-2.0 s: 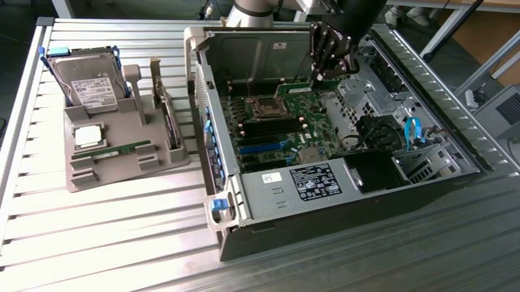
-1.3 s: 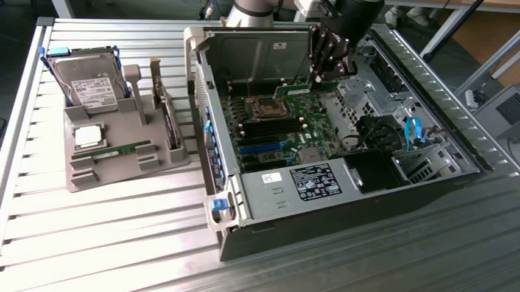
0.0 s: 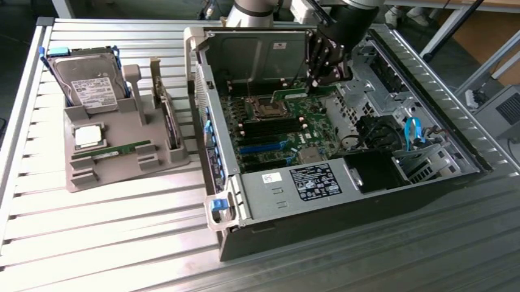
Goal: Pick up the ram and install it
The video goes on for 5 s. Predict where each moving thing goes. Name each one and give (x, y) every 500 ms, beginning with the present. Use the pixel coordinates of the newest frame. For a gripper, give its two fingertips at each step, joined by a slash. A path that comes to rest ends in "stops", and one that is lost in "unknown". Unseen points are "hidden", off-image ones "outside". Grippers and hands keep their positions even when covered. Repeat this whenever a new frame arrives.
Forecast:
green RAM stick: (303, 92) (303, 93) (302, 95) (301, 96) (301, 97) (300, 98) stops
gripper: (309, 89)/(309, 90) (308, 91)/(308, 91) (307, 92)/(308, 93) (307, 93)/(307, 94) (306, 95)/(306, 95) (305, 96)/(306, 97) stops

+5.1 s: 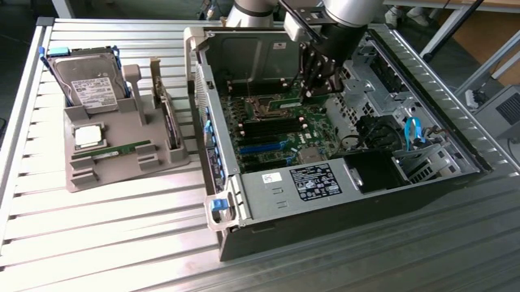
green RAM stick: (298, 102) (297, 103) (296, 104) (296, 105) (295, 106) (294, 107) (293, 108) (290, 110) (288, 111) (286, 113) (284, 115)
gripper: (303, 99)/(304, 100) (303, 100)/(303, 101) (302, 101)/(302, 101) (302, 102)/(302, 102) (301, 102)/(301, 103) (301, 103)/(301, 104) (296, 105)/(296, 105) (295, 106)/(295, 107) (292, 108)/(292, 108) stops

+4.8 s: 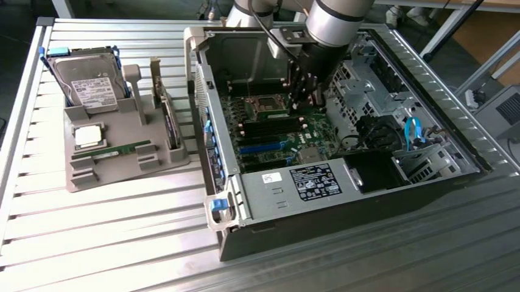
green RAM stick: (284, 114) (283, 116) (282, 119) (280, 121) (277, 123) (275, 125) stops
gripper: (291, 111)/(291, 111) (289, 114)/(289, 114) (288, 117)/(288, 117) (286, 119)/(287, 119) (284, 120)/(284, 121) stops

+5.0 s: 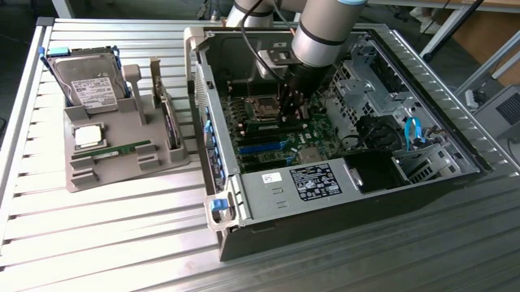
gripper: (281, 123)/(281, 123) (281, 123)/(281, 124) (281, 119)/(283, 122) (284, 114)/(285, 117) (284, 113)/(285, 117) (284, 114)/(285, 116) (285, 115)/(285, 115) (295, 114)/(295, 114) (305, 113)/(305, 113) (313, 112)/(313, 112) (316, 112)/(316, 112)

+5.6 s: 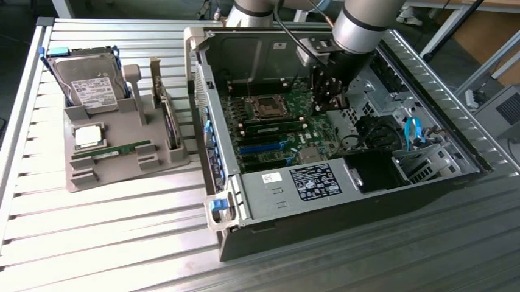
gripper: (313, 113)/(313, 113) (302, 119)/(302, 119) (301, 121)/(301, 121) (302, 119)/(302, 119) (296, 118)/(296, 118) (280, 118)/(280, 118) (264, 121)/(264, 121) (258, 123)/(258, 123) (257, 124)/(257, 124) (257, 121)/(257, 121) (253, 119)/(253, 119)

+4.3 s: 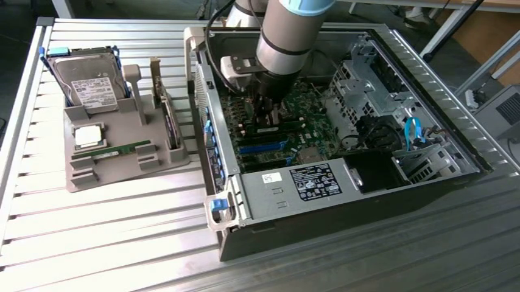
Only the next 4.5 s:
gripper: (257, 123)/(257, 123) (258, 118)/(258, 118) (251, 121)/(251, 121) (251, 125)/(251, 125) (251, 126)/(251, 126) (251, 128)/(251, 128) (255, 122)/(255, 122) (272, 120)/(272, 120) (286, 117)/(286, 117) (297, 114)/(297, 114)

